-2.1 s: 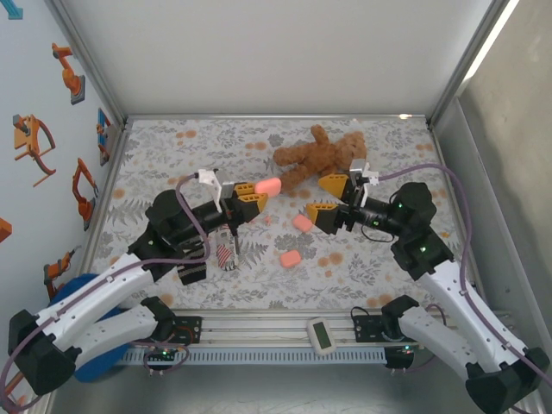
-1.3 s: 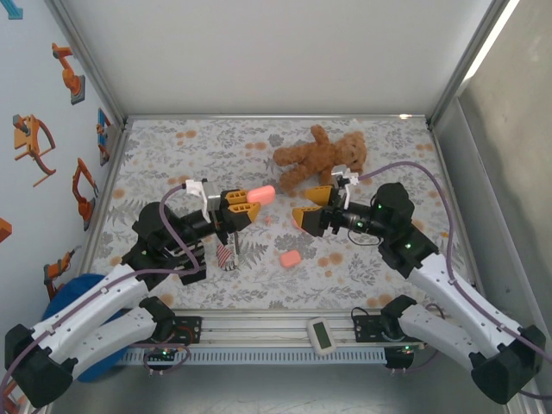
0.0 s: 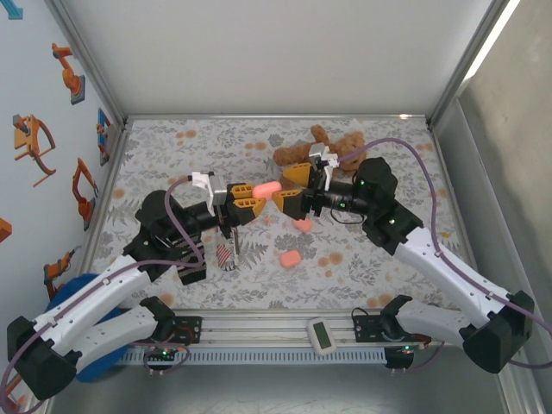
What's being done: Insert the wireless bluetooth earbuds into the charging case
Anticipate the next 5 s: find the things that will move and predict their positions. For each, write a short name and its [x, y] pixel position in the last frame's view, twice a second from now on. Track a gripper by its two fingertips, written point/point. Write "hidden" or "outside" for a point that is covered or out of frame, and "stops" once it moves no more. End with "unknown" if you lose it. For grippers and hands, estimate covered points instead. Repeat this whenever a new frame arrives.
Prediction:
pink charging case: [267, 191] [267, 190] [267, 189] [267, 188] [253, 197] [244, 204] stops
robot's left gripper: [261, 195]/[263, 201] [262, 193]/[264, 200] [261, 191]/[263, 197] [262, 195]/[264, 202] [251, 202]/[254, 209] [238, 211]/[240, 218] stops
robot's right gripper: [274, 195]/[283, 175] [275, 187]/[286, 168] [273, 180]/[284, 162] [274, 167]/[287, 153] [279, 159]/[290, 155] [259, 187]/[271, 188] [248, 214]/[260, 211] [245, 218]/[255, 215] [247, 222]/[255, 219] stops

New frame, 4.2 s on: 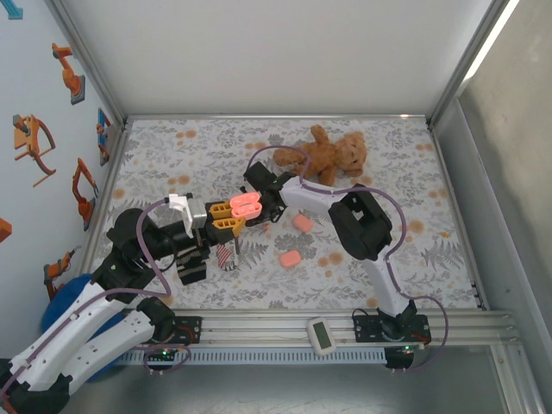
pink charging case: [246, 206] [244, 205] [243, 204] [241, 203] [242, 203] [243, 202] [245, 202] [241, 201] [241, 201] [250, 195] [259, 191]
robot's left gripper: [241, 211]/[243, 219] [241, 211]/[243, 219] [239, 209]/[242, 216] [237, 208]/[240, 215] [237, 208]/[240, 215] [238, 207]/[241, 214] [240, 207]/[243, 214] [237, 207]/[240, 214] [237, 207]/[241, 213] [244, 201]/[248, 207] [256, 197]/[259, 202]
robot's right gripper: [247, 222]/[255, 220] [249, 221]/[254, 220] [250, 221]/[255, 220] [246, 217]/[253, 214] [246, 218]/[253, 215] [247, 219]/[253, 217] [250, 220]/[253, 219] [254, 215]/[258, 214] [267, 189]/[271, 188] [286, 173]/[290, 170] [280, 171]/[283, 168]

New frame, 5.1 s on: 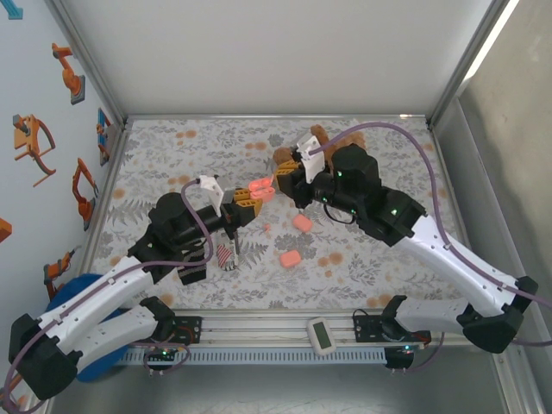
pink charging case: [261, 191] [261, 189] [260, 188] [260, 188] [259, 188] [253, 189] [243, 193] stops
pink earbud: [273, 179] [258, 186] [254, 188] [254, 189] [254, 190] [249, 193] [239, 198] stops
robot's left gripper: [257, 197]/[260, 202] [258, 195]/[261, 200] [257, 196]/[260, 201] [256, 196]/[260, 201] [257, 196]/[260, 201] [249, 195]/[252, 201] [238, 200]/[241, 207] stops
robot's right gripper: [276, 173]/[279, 170] [261, 181]/[264, 178] [256, 185]/[259, 181] [252, 190]/[258, 183] [255, 188]/[273, 169] [280, 172]/[307, 157] [285, 179]/[310, 176] [269, 207]/[287, 206] [254, 223]/[271, 218] [264, 231]/[278, 226] [269, 233]/[281, 227]

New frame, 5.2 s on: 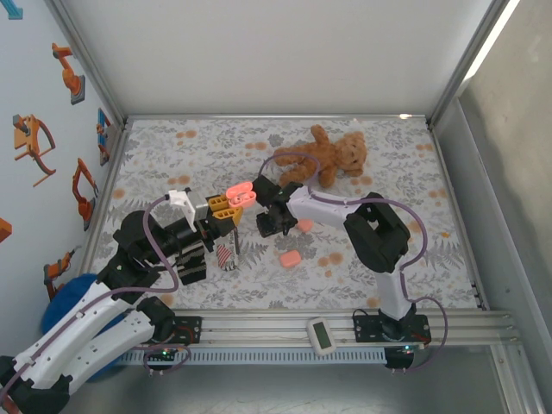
pink charging case: [241, 195] [241, 195] [241, 195] [241, 195] [242, 194] [243, 193] [251, 189] [260, 185] [259, 184] stops
pink earbud: [237, 200] [237, 200] [237, 200] [237, 200] [238, 199] [240, 198] [247, 193] [256, 189] [254, 187] stops
pink earbud: hidden hidden hidden hidden hidden hidden hidden [279, 160] [268, 167] [264, 172] [263, 172]
robot's left gripper: [237, 202]/[240, 208] [237, 202]/[240, 208] [237, 202]/[240, 208] [237, 202]/[240, 208] [237, 202]/[240, 208] [239, 200]/[243, 206] [248, 194]/[251, 200] [256, 192]/[259, 198] [256, 190]/[259, 196] stops
robot's right gripper: [266, 231]/[279, 226] [260, 225]/[272, 221] [262, 226]/[270, 223] [263, 226]/[269, 224] [267, 218]/[273, 216] [278, 187]/[284, 185] [291, 164]/[298, 162] [276, 164]/[281, 160] [266, 169]/[271, 165] stops

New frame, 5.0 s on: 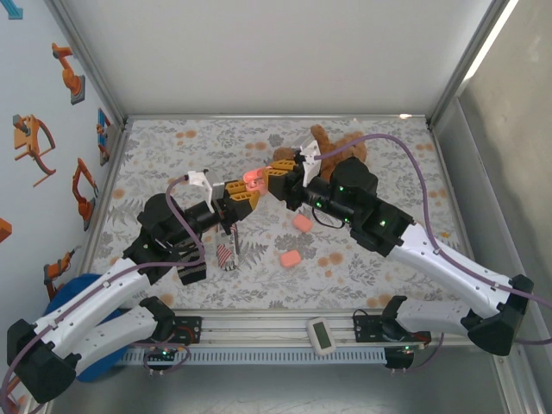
robot's right gripper: [264, 172]/[269, 168] [264, 173]/[269, 169] [264, 173]/[269, 169] [260, 173]/[265, 169] [259, 176]/[265, 170] [254, 178]/[264, 169] [254, 170]/[272, 155] [270, 172]/[289, 161] [265, 178]/[282, 167] [259, 180]/[276, 169] [263, 173]/[286, 158]

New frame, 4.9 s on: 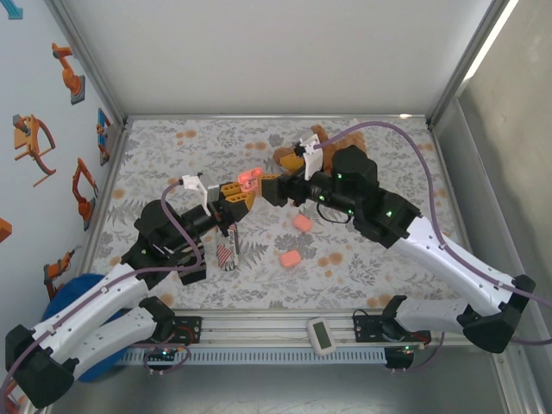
pink charging case: [252, 181] [253, 181] [255, 181] [259, 181] [260, 181] [258, 183] [255, 185] [251, 187] [250, 191] [249, 195] [248, 200]
robot's left gripper: [249, 189]/[253, 194] [250, 189]/[253, 194] [251, 189]/[254, 194] [257, 188]/[260, 193] [258, 188]/[261, 193] [258, 188]/[261, 193] [259, 187]/[262, 191] [252, 189]/[255, 194] [239, 198]/[242, 203] [238, 203]/[241, 208] [243, 203]/[245, 209]
robot's right gripper: [260, 178]/[281, 163] [283, 160]/[304, 152] [280, 163]/[294, 159] [263, 176]/[275, 172] [257, 176]/[265, 170] [259, 177]/[266, 171] [269, 185]/[280, 174] [285, 185]/[305, 168] [281, 191]/[294, 173] [266, 196]/[271, 178] [255, 202]/[256, 186]

